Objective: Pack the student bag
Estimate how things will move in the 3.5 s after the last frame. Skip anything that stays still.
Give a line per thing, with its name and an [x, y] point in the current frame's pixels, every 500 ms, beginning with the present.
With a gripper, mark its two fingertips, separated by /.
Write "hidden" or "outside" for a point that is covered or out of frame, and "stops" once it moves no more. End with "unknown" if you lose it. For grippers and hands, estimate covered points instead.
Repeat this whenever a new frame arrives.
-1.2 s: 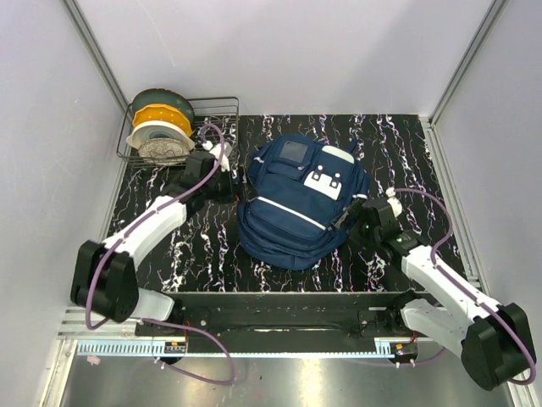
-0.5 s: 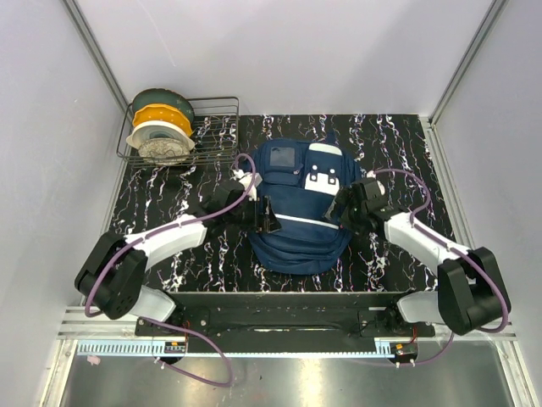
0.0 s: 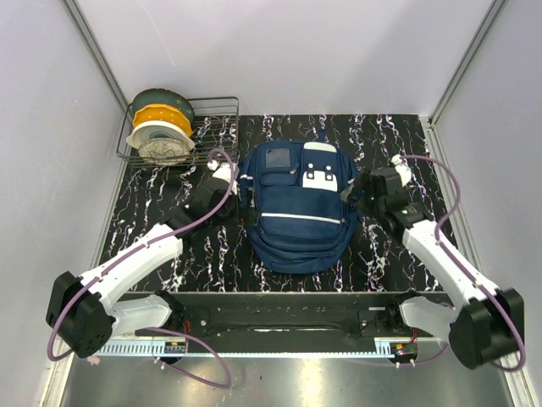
left gripper: [253, 216]/[244, 193] [236, 211]/[226, 186] [216, 206]/[206, 180] [197, 204]/[186, 177] [205, 204]/[195, 175] stops
right gripper: [342, 198]/[362, 174] [354, 204]/[371, 178] [358, 205]/[373, 177] [348, 197]/[364, 169] [353, 201]/[366, 173] [366, 209]/[375, 184] [380, 202]/[389, 181] [388, 200]/[398, 179]

